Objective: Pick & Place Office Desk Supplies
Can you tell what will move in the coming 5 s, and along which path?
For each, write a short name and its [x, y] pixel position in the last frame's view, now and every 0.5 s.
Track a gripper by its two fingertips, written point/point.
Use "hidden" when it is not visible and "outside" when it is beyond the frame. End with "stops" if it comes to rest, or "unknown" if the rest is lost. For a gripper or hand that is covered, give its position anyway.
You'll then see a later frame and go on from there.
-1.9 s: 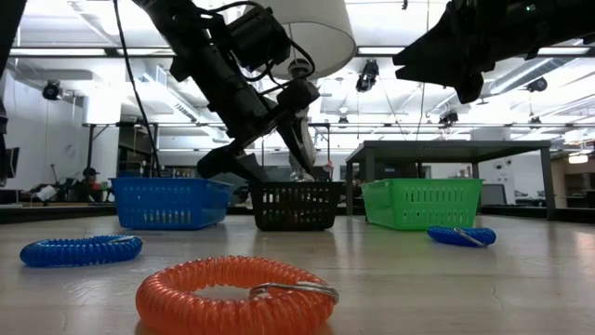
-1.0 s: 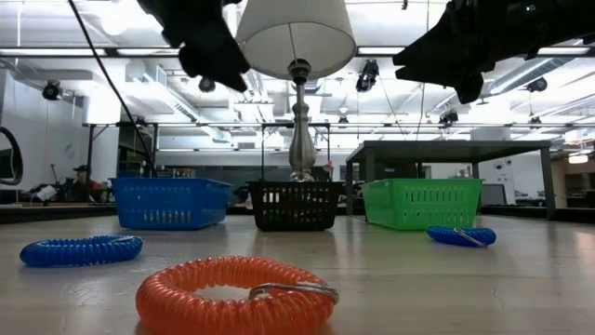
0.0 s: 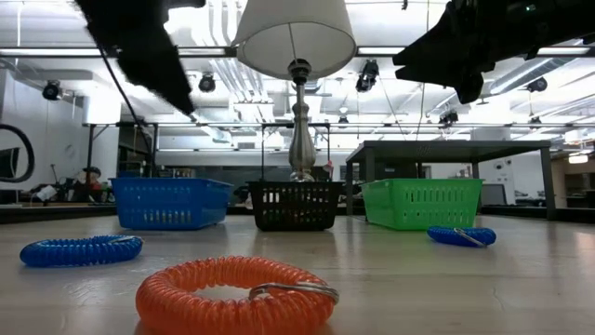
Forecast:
blue coil keychain: [82, 250] [82, 250] [82, 250] [82, 250] [82, 250] [97, 247] [113, 244] [182, 177] [251, 110] [330, 75] [365, 90]
robot's left gripper: [193, 110]/[190, 90] [133, 190]/[117, 183] [136, 197]/[108, 188] [126, 228]/[94, 223] [116, 241]/[86, 242] [110, 240]/[100, 240] [110, 238]/[108, 238] [135, 201]/[133, 200] [239, 95]/[240, 92] [313, 61]/[315, 58] [349, 65]/[351, 63]

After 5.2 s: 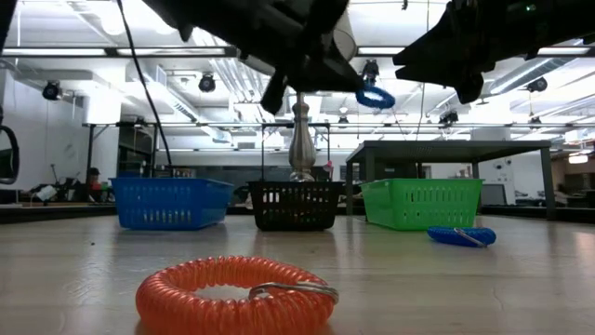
blue coil keychain: [375, 97] [384, 125] [393, 154] [402, 182] [397, 189] hidden hidden hidden hidden hidden hidden
robot's left gripper: [357, 85]/[358, 82] [375, 124]/[377, 122] [388, 131]/[390, 130] [388, 166]/[390, 165] [382, 172]/[385, 171] [378, 174]/[394, 167] [379, 159]/[395, 152] [329, 80]/[341, 65] [144, 116]/[149, 82] outside outside

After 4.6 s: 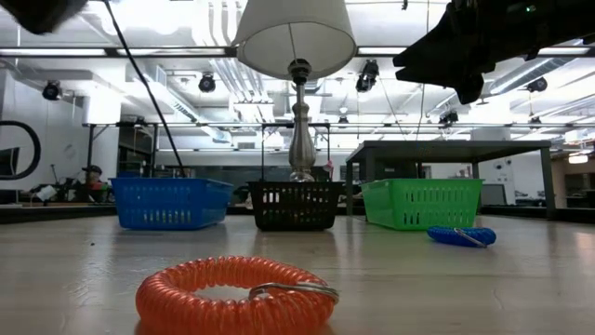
orange coil keychain: hidden hidden hidden hidden hidden hidden hidden [37, 129] [263, 43] [376, 69] [419, 110]
robot's left gripper: outside outside outside outside outside outside outside outside [242, 59]/[246, 55] [364, 68]/[368, 65] [403, 111]/[407, 108]

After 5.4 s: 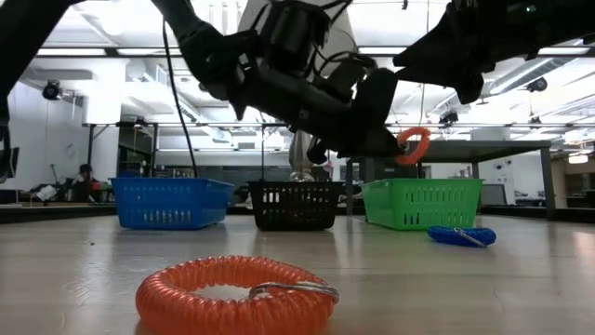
orange coil keychain: [412, 146] [409, 159] [406, 173] hidden hidden hidden hidden hidden hidden hidden hidden
robot's left gripper: [397, 146]/[400, 145] [392, 160]/[395, 159] [388, 165]/[396, 162] [404, 144]/[415, 138] [378, 69]/[381, 58] [245, 36]/[238, 24] [201, 28]/[193, 17] [194, 55]/[189, 47] [192, 52]/[186, 44] [192, 59]/[186, 51] [192, 63]/[185, 55]
robot's right gripper: [392, 66]/[395, 77] [392, 66]/[395, 77] [392, 66]/[395, 77] [392, 66]/[395, 77] [392, 66]/[395, 77] [393, 68]/[395, 79] [393, 70]/[396, 81] [393, 70]/[396, 81] [395, 76]/[396, 82] [394, 66]/[395, 77] outside/[405, 8]

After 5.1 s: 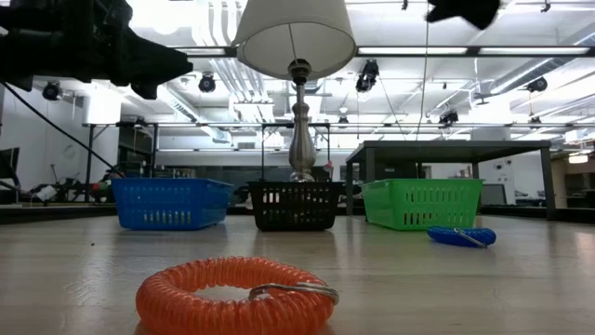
blue coil keychain: [461, 236] [461, 236] [461, 236] [461, 236] [461, 236] [462, 236] [468, 236] [467, 217] [445, 169] [423, 122] [412, 129]
robot's left gripper: [191, 65]/[185, 57] [178, 121]/[170, 117] [153, 166]/[143, 165] stops
robot's right gripper: [427, 5]/[425, 20] [416, 51]/[423, 62] [440, 101]/[451, 108] [442, 120]/[457, 128] [486, 188]/[505, 193] [475, 225]/[493, 226] [474, 235]/[492, 236] [486, 239]/[493, 239] [485, 235]/[490, 235] [432, 137]/[435, 139] [408, 114]/[411, 114]

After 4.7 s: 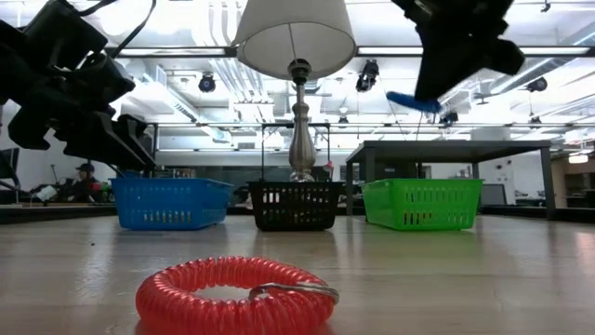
blue coil keychain: [414, 102] [410, 147] hidden hidden hidden hidden hidden hidden hidden hidden hidden
robot's right gripper: [419, 106]/[422, 107] [409, 134]/[412, 134] [417, 189]/[420, 189] [410, 195]/[421, 193] [395, 147]/[406, 150] [379, 66]/[389, 80] [340, 17]/[355, 47] [260, 68]/[295, 102] [278, 238]/[313, 235] [266, 269]/[301, 261] [263, 290]/[297, 280]

